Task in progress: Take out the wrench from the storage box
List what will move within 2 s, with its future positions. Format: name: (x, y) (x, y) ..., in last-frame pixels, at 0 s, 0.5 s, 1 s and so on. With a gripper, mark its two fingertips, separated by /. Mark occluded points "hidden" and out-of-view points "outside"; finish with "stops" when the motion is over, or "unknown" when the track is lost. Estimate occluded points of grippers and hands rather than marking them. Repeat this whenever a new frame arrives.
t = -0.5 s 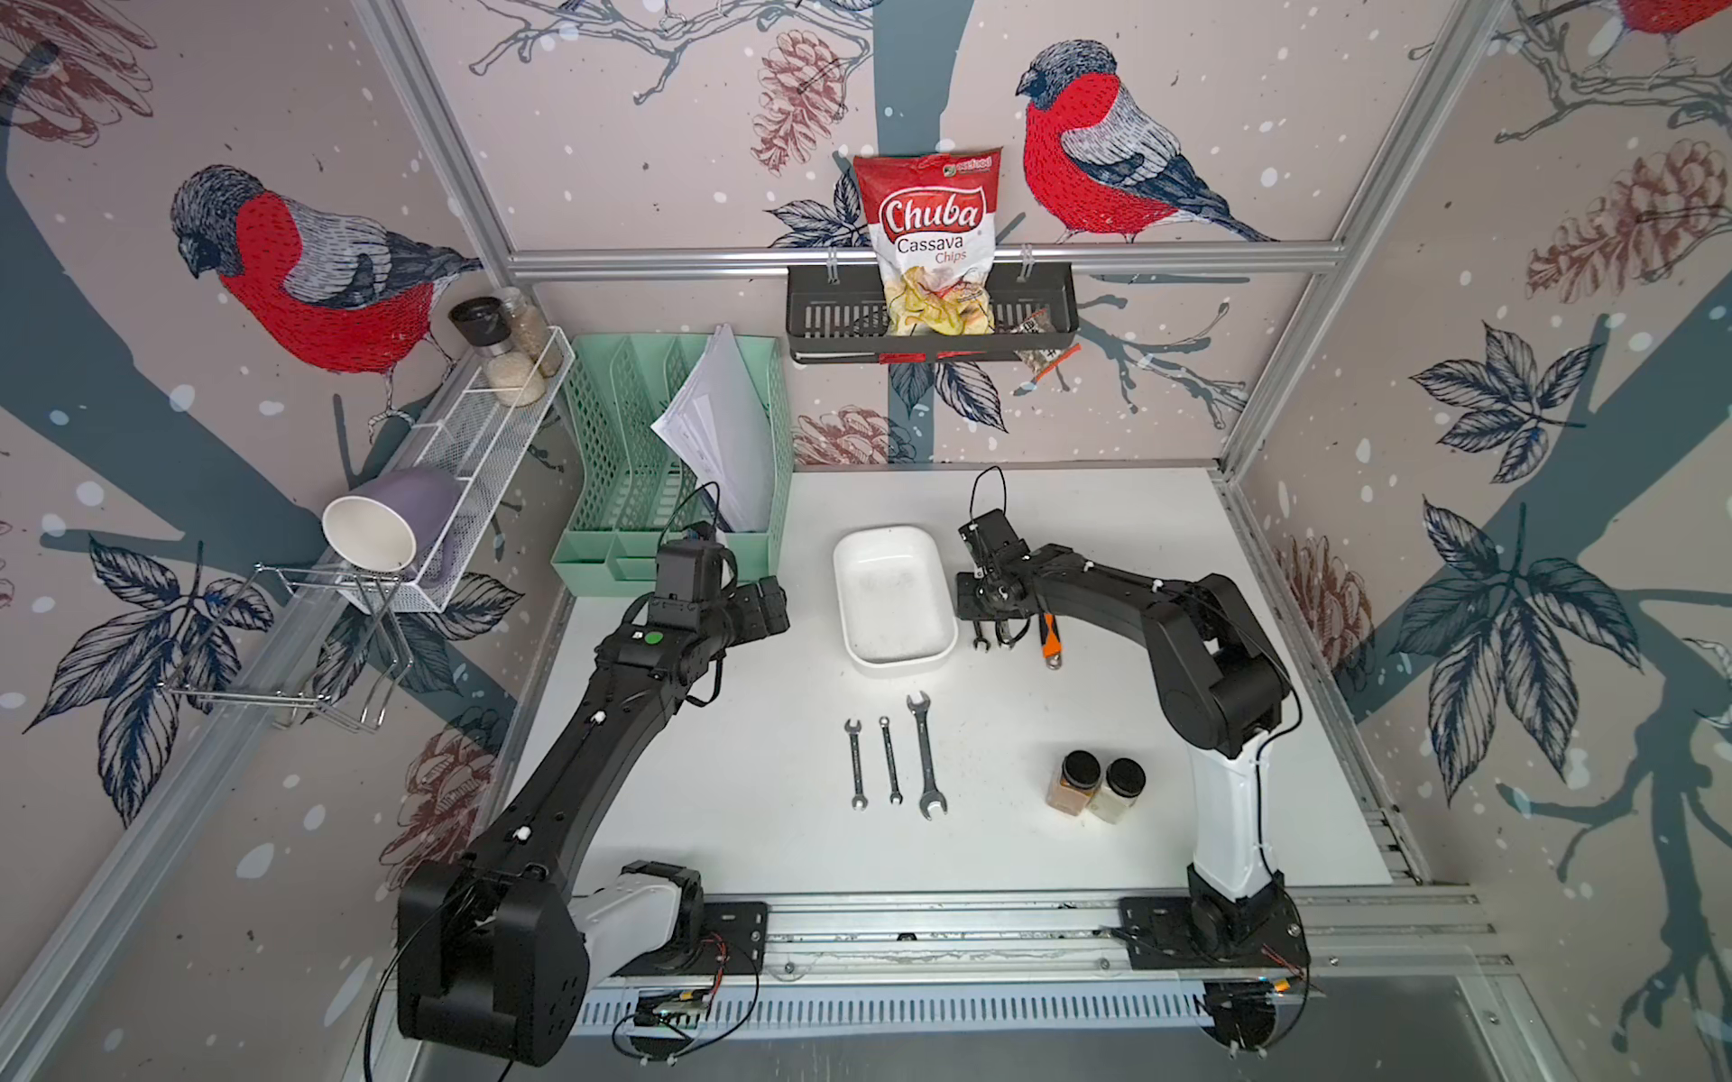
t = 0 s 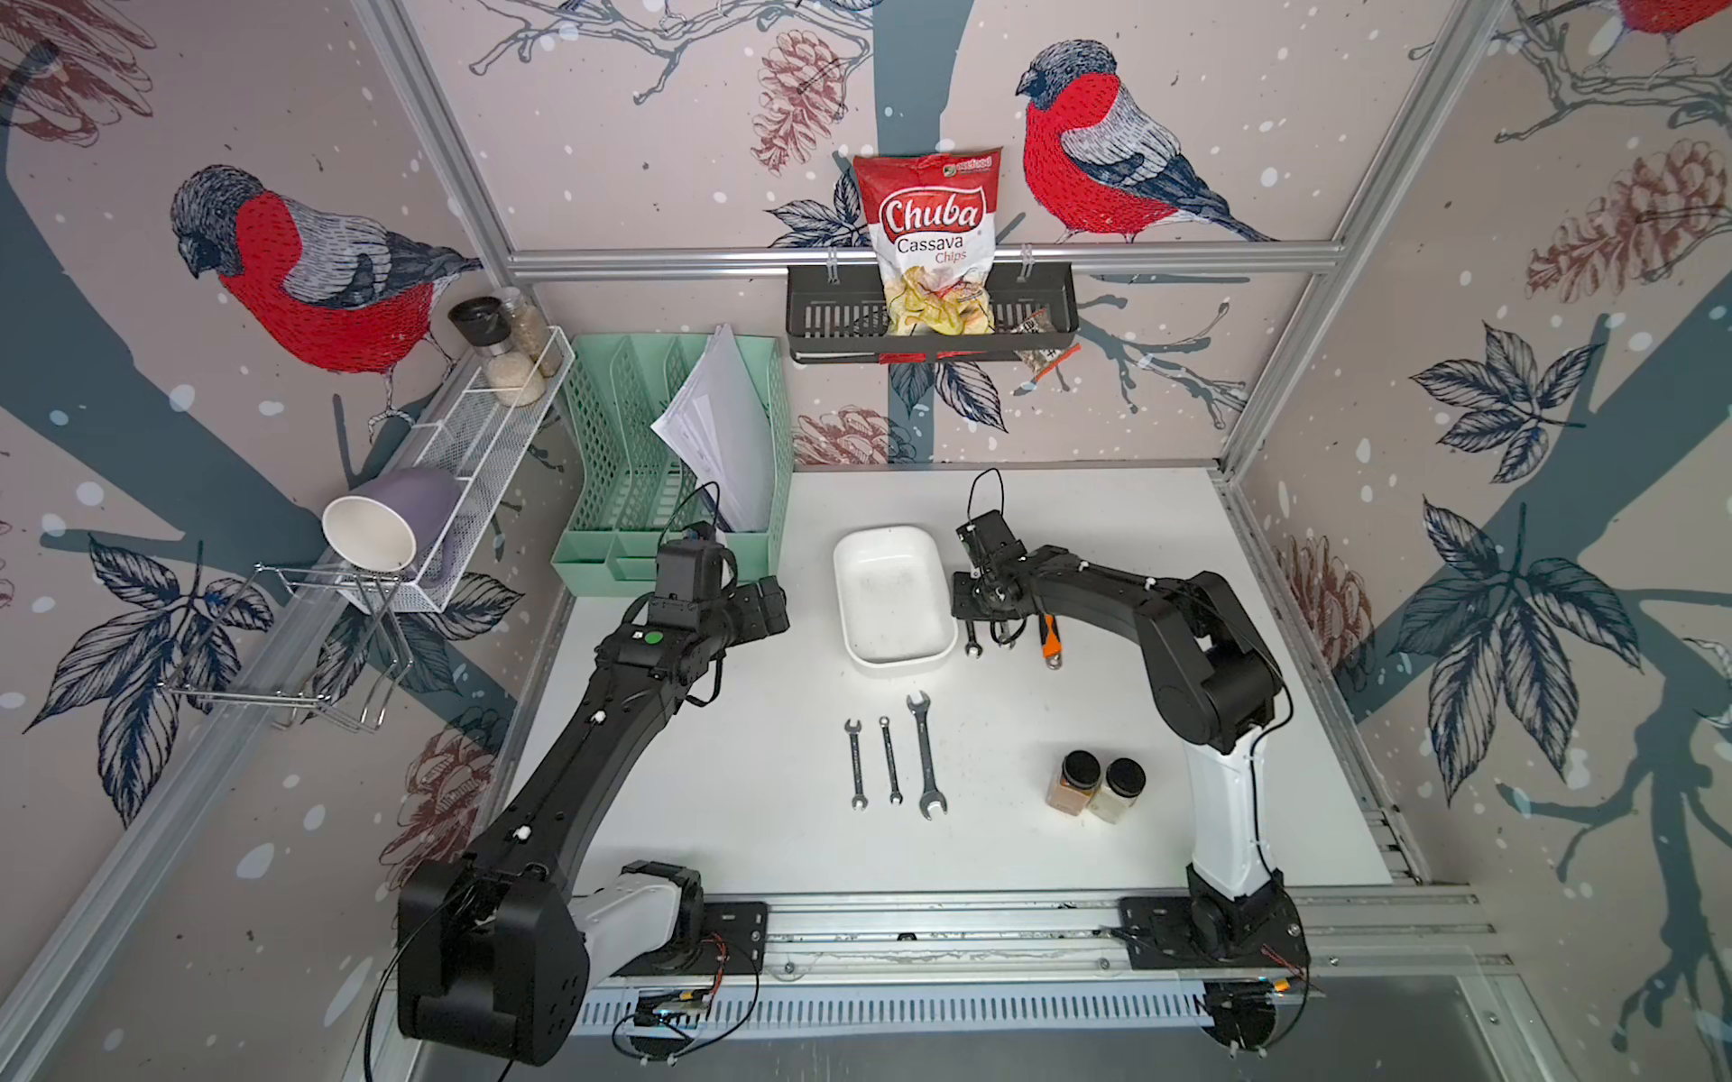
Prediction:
robot's left gripper: (720, 612)/(782, 596) (682, 610)/(746, 583) (689, 622)/(754, 616) (691, 611)/(755, 609) (677, 607)/(741, 604)
robot's right gripper: (957, 603)/(975, 604) (1038, 528)/(1087, 536) (1164, 630)/(1234, 652) (1159, 596)/(1227, 613) (1151, 595)/(1218, 609)

